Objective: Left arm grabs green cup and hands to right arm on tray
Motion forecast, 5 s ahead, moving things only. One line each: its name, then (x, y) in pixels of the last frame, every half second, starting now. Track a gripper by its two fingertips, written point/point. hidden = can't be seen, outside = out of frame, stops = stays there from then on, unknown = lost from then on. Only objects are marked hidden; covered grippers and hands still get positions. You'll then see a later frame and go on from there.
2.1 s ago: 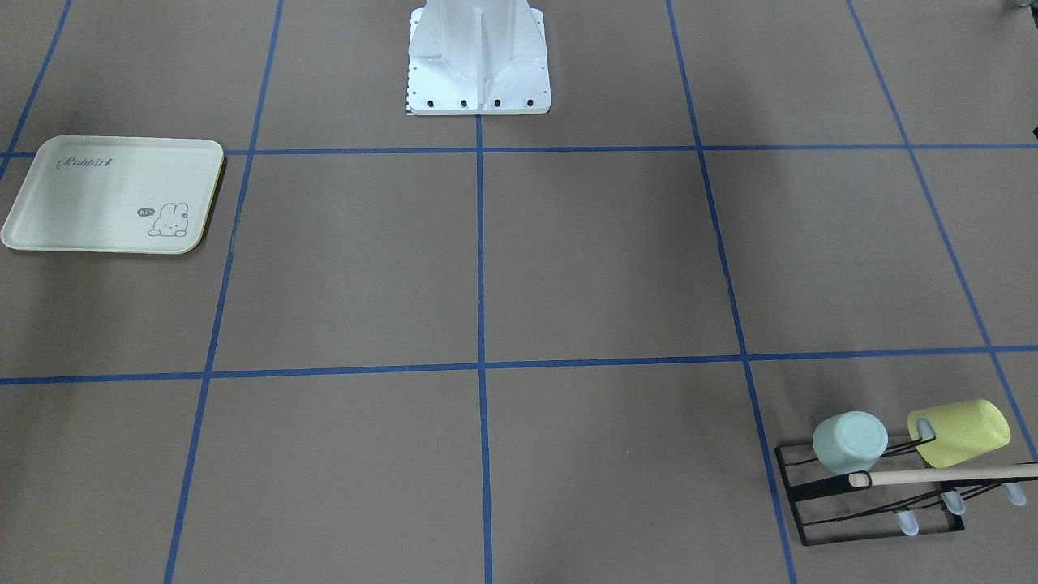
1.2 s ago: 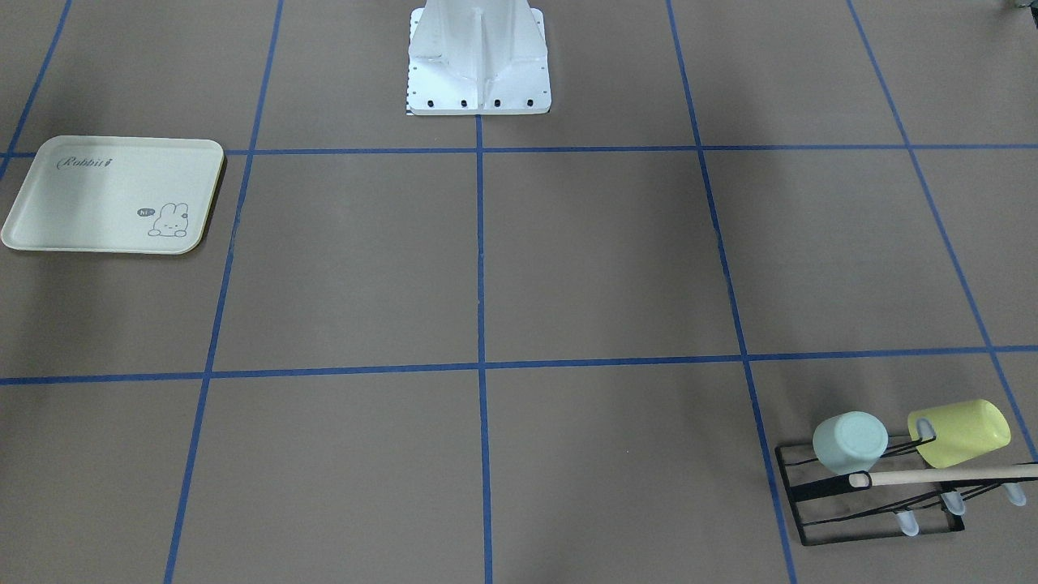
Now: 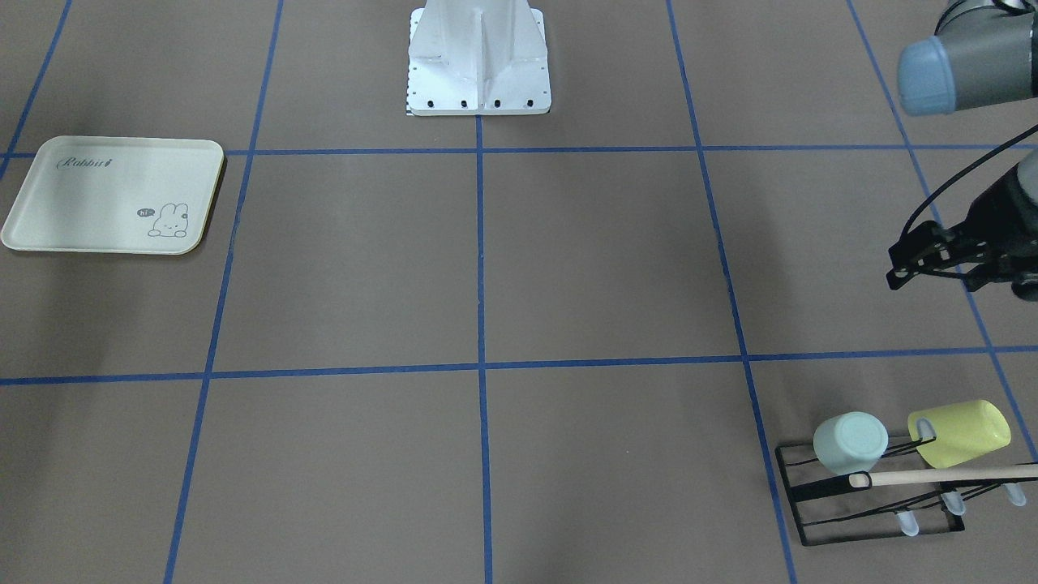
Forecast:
pale green cup: (850, 441) (850, 441) (850, 441) (850, 441) (850, 441) (875, 433) (858, 386) (791, 296) (710, 242) (626, 198) (543, 153)
robot's left gripper: (960, 286)/(890, 284) (910, 350)/(834, 347) (902, 397)/(824, 394) (897, 429)/(819, 426) (894, 442)/(823, 439) (920, 438)/(862, 435) (928, 388)/(865, 384) (842, 291)/(786, 290) (714, 173)/(668, 166) (608, 154)/(568, 137) (565, 154)/(539, 128)
robot's right gripper: outside outside outside outside outside outside outside (39, 237)/outside (159, 258)/(98, 272) (226, 247)/(167, 266) (271, 212)/(220, 236)

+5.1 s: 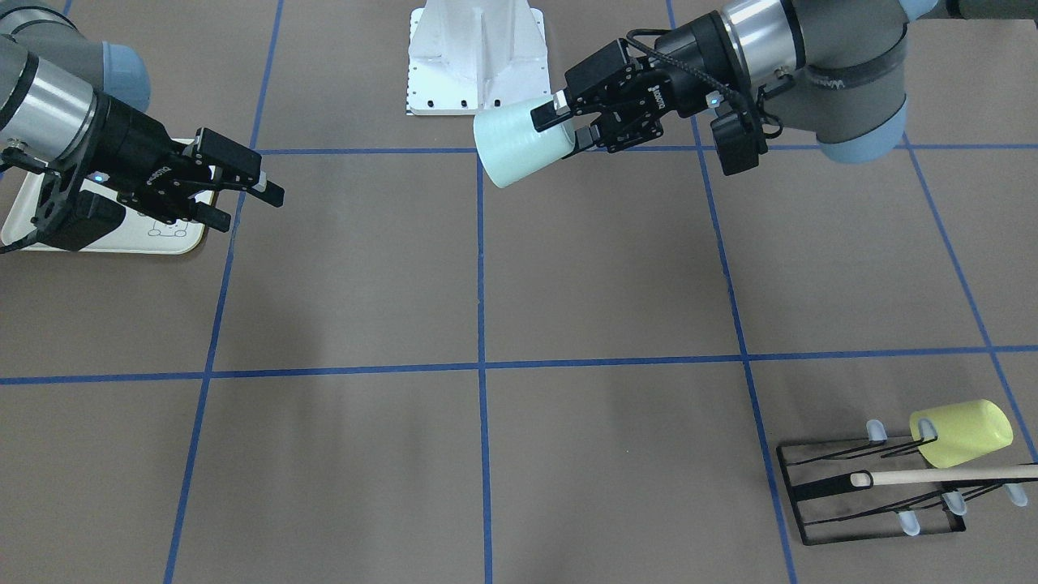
pale green cup: (524, 143) (499, 98) (474, 56) (456, 41) (438, 27) (419, 25) (399, 32) (388, 33) (382, 32) (368, 39) (318, 88)
robot's left gripper: (557, 150)/(536, 125) (517, 114)/(506, 90) (503, 70)/(496, 47) (494, 49)/(492, 28) (467, 38)/(463, 16) (451, 41)/(446, 20) (428, 48)/(420, 30) (413, 46)/(403, 29) (407, 46)/(396, 31) (413, 47)/(400, 28) (451, 63)/(441, 38)
robot's right gripper: (278, 202)/(229, 226) (306, 156)/(271, 186) (369, 104)/(359, 139) (384, 64)/(388, 103) (368, 56)/(386, 94) (363, 47)/(383, 86) (371, 38)/(390, 77) (375, 37)/(392, 71) (384, 47)/(388, 55) (383, 50)/(384, 51) (364, 67)/(365, 68)

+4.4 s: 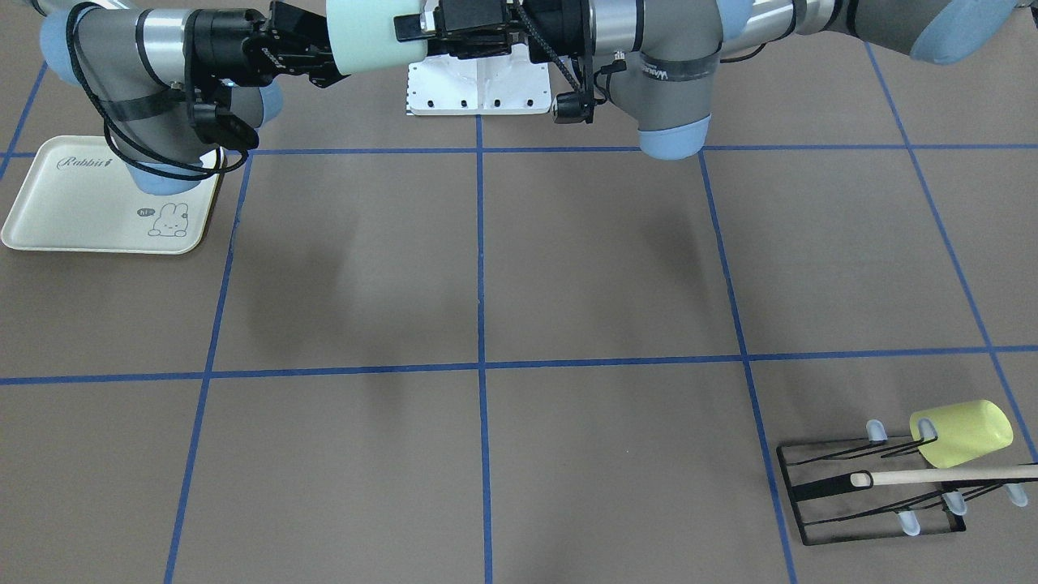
pale green cup: (376, 31) (326, 80) (275, 129) (182, 163) (112, 179) (92, 175) stops
robot's left gripper: (411, 47)/(398, 29) (441, 58)/(429, 33) (505, 113)/(500, 95) (520, 149)/(508, 139) (521, 157)/(507, 151) (526, 159)/(513, 155) (528, 161)/(515, 158) (526, 162)/(513, 159) (527, 165)/(511, 164) (642, 213)/(627, 206) (893, 282)/(876, 278)
robot's right gripper: (383, 50)/(384, 52) (373, 58)/(374, 60) (288, 139)/(288, 140) (168, 185)/(167, 186) (89, 201)/(88, 201) (64, 188)/(63, 188) (70, 182)/(68, 182) (72, 184)/(70, 184) (76, 176)/(48, 178) (3, 163)/outside outside

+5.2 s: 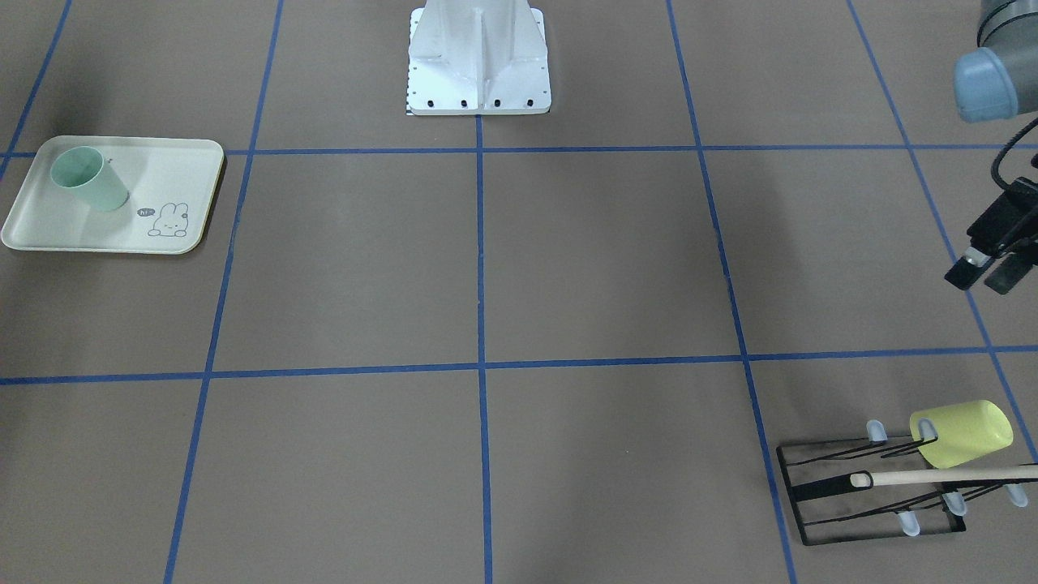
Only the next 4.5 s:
robot's left gripper: (988, 290)/(952, 285) outside/(1026, 263) outside/(1013, 185) outside/(1006, 135) outside/(1009, 137) outside/(1021, 141) outside/(1032, 153) outside/(1034, 154) outside/(1035, 160) outside

